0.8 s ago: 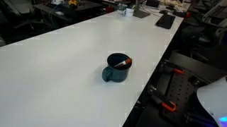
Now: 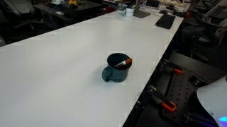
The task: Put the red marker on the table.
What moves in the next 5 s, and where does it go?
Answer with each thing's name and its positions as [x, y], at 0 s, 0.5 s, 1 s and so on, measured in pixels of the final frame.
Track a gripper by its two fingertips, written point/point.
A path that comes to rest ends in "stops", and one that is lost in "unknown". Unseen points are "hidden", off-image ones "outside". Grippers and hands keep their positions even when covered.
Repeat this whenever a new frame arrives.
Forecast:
gripper: outside outside outside [142, 0]/[140, 2] [129, 24]/[125, 29] [120, 34]/[116, 41] [116, 41]/[112, 50] [119, 45]/[114, 55] [128, 50]/[124, 61] [131, 53]/[127, 61] [129, 52]/[126, 60]

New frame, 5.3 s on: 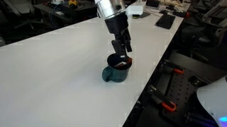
red marker: [121, 64] [121, 64] [120, 61] [120, 60] [118, 59] [119, 54] [121, 47] [127, 35] [138, 28] [141, 31] [139, 39]
gripper: [129, 52]/[126, 61] [129, 54]/[127, 61] [129, 57]/[128, 59] [129, 57]/[128, 59] [128, 55]/[127, 57] [127, 48]/[127, 50] [130, 43]/[129, 45] [138, 29]/[137, 31] [150, 22]/[149, 23] [154, 28]/[152, 29] [149, 37]/[147, 38]

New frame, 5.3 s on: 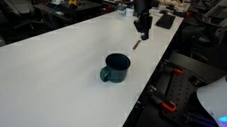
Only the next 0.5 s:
red marker: [138, 43] [133, 45]
gripper: [146, 39]/[144, 40] [141, 43]/[140, 44]

